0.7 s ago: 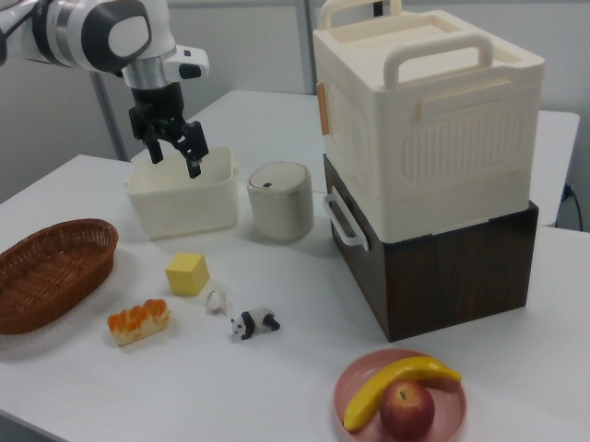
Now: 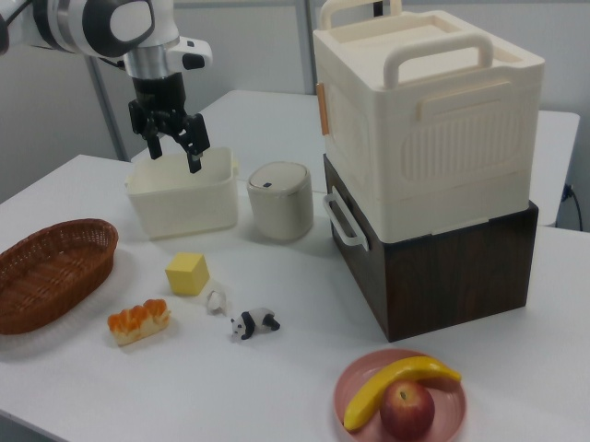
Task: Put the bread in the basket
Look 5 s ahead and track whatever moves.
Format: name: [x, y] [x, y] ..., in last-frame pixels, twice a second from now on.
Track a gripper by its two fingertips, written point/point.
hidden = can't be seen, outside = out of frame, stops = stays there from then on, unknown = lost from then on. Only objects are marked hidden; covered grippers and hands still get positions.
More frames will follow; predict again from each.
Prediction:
bread loaf: [139, 321] [139, 321] [139, 321] [139, 321] [139, 321] [139, 310] [139, 275] [125, 254] [77, 262] [30, 271] [23, 273]
gripper: [196, 173]/[161, 161] [196, 174]/[160, 162] [175, 194]/[138, 182] [144, 267]/[122, 244] [133, 318]/[120, 298] [141, 333]/[131, 317] [146, 309]/[142, 304] [128, 246]/[125, 244] [66, 237]/[63, 236] [45, 239]/[27, 231] [94, 213]/[65, 206]

